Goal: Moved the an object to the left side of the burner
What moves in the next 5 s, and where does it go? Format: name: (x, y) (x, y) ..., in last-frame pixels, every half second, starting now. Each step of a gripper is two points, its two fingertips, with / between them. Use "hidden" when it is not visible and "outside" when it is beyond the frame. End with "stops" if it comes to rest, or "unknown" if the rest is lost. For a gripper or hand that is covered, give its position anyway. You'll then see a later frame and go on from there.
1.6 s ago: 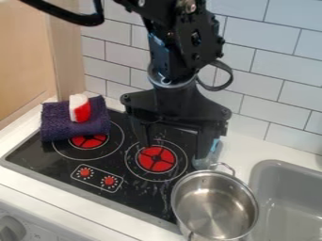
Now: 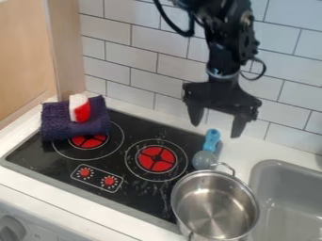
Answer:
gray spoon with blue handle: (207, 151) (207, 151) (206, 150) (203, 146) (192, 131) (159, 125) (101, 150) (64, 151) (48, 161) (56, 158) (55, 158)
black robot gripper: (195, 126)/(234, 137) (194, 141)/(225, 149) (194, 149)/(218, 155) (197, 145)/(214, 149) (183, 129)/(202, 132) (148, 120)/(170, 120) (86, 144)/(112, 138) (47, 151)/(70, 140) (31, 165)/(50, 153) (42, 167)/(56, 152) (36, 169)/(62, 147)

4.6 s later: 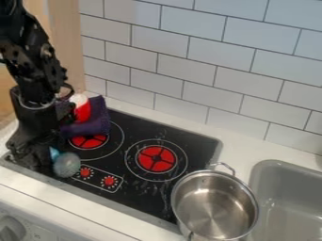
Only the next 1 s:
black robot gripper: (44, 167)/(57, 152) (35, 167)/(63, 146) (30, 159)/(65, 138)

